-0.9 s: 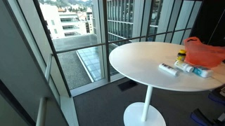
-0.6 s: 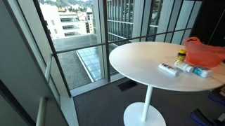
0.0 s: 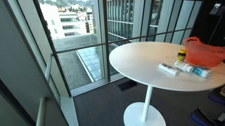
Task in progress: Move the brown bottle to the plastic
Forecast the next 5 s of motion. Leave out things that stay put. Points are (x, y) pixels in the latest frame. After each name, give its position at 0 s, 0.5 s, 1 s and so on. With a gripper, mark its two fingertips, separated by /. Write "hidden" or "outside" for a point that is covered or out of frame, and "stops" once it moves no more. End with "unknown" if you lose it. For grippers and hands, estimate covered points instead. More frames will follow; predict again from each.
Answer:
brown bottle with yellow cap: (181, 57) (181, 57) (181, 57) (181, 57) (181, 57) (181, 56) (181, 52) (181, 47) (193, 38) (204, 37) (211, 40)
black robot gripper: (211, 14)/(219, 14) (193, 23)/(202, 24) (182, 36)/(191, 36) (180, 41)/(190, 42) (179, 47)/(188, 47) (178, 51)/(187, 51) (178, 46)/(186, 46) (180, 41)/(187, 41) (192, 31)/(200, 32) (203, 30)/(212, 31) (210, 33)/(219, 35)

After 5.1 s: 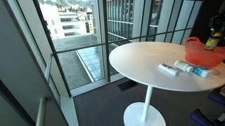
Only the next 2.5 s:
brown bottle with yellow cap: (213, 41) (213, 46) (211, 54) (209, 55) (208, 56) (206, 57)
black robot gripper: (212, 34)/(221, 36) (212, 38)/(222, 40) (209, 48)/(218, 49) (208, 39)/(218, 40) (208, 30)/(218, 31) (207, 24)/(218, 24)

